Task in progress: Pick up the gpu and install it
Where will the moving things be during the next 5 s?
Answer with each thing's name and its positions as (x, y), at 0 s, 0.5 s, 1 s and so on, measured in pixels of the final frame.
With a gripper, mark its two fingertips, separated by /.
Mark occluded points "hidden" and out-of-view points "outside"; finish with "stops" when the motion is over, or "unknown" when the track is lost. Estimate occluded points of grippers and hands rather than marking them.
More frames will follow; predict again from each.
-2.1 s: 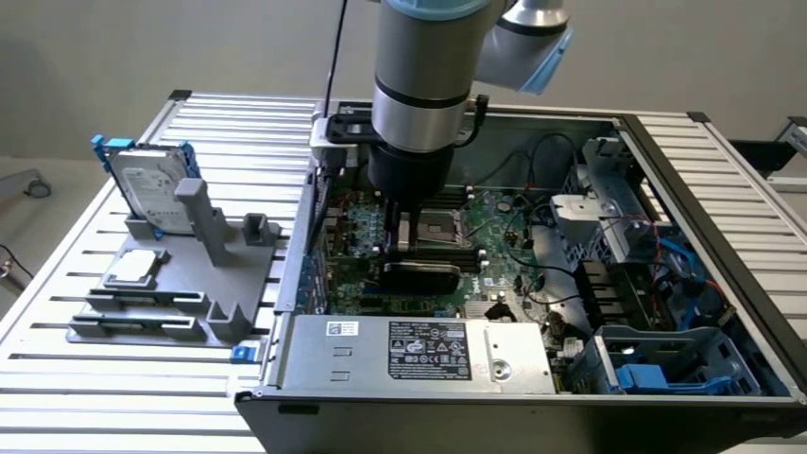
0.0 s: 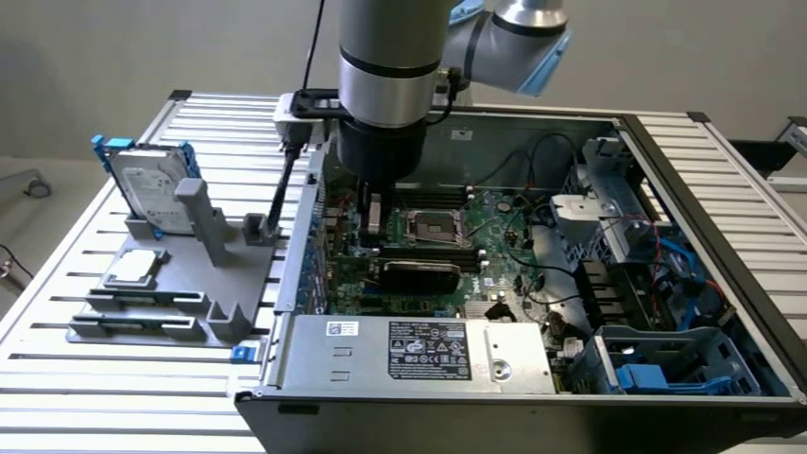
gripper: (370, 242)/(370, 243) (359, 243)/(359, 243) (350, 244)/(350, 245) (344, 247)/(344, 247) (341, 248)/(341, 249) (340, 246)/(340, 246) (339, 244)/(339, 244) (336, 244)/(336, 244) stops

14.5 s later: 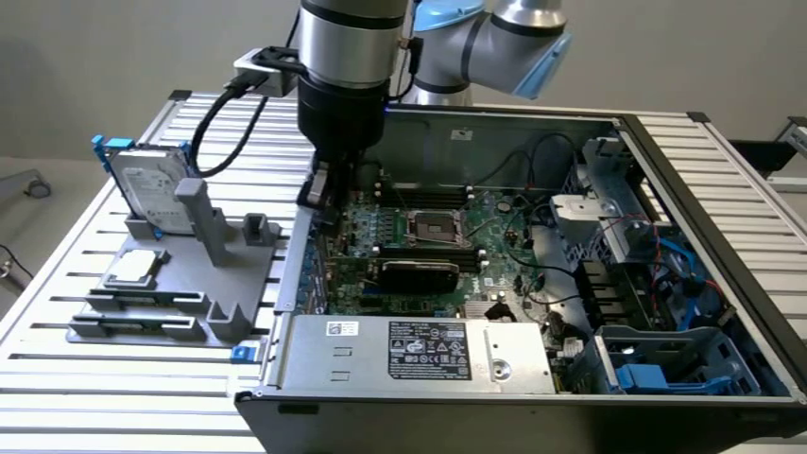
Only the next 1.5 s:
gripper: (330, 231)/(330, 232) (344, 231)/(344, 231) (365, 231)/(365, 231) (386, 229)/(386, 230)

